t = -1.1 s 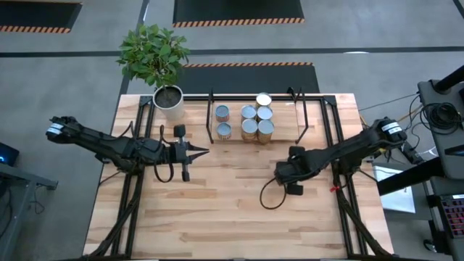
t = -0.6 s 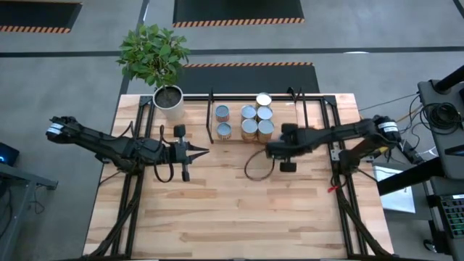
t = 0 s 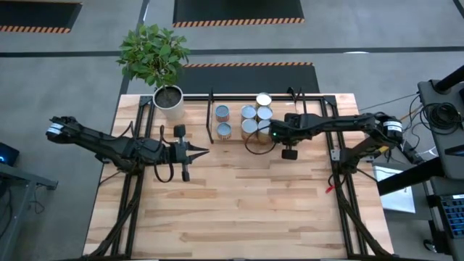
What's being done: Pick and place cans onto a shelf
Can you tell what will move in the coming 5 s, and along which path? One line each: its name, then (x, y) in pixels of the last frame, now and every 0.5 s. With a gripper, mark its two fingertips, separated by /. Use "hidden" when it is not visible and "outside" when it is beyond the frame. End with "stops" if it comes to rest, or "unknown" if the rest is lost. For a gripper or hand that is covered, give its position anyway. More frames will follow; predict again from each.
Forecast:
robot's left gripper: (209, 150)/(209, 150) (209, 150)/(209, 150) (209, 150)/(209, 150) (209, 150)/(209, 150) (209, 150)/(209, 150) (209, 149)/(209, 150) (209, 150)/(209, 150) (202, 150)/(202, 150) (194, 153)/(194, 153) (181, 149)/(181, 149) (179, 150)/(179, 151)
robot's right gripper: (285, 138)/(285, 138) (282, 138)/(282, 136) (282, 137)/(283, 134) (282, 136)/(282, 135) (282, 133)/(282, 132) (282, 132)/(282, 132) (281, 129)/(281, 128) (282, 139)/(283, 138) (287, 150)/(287, 150) (296, 151)/(296, 151) (295, 151)/(295, 150)

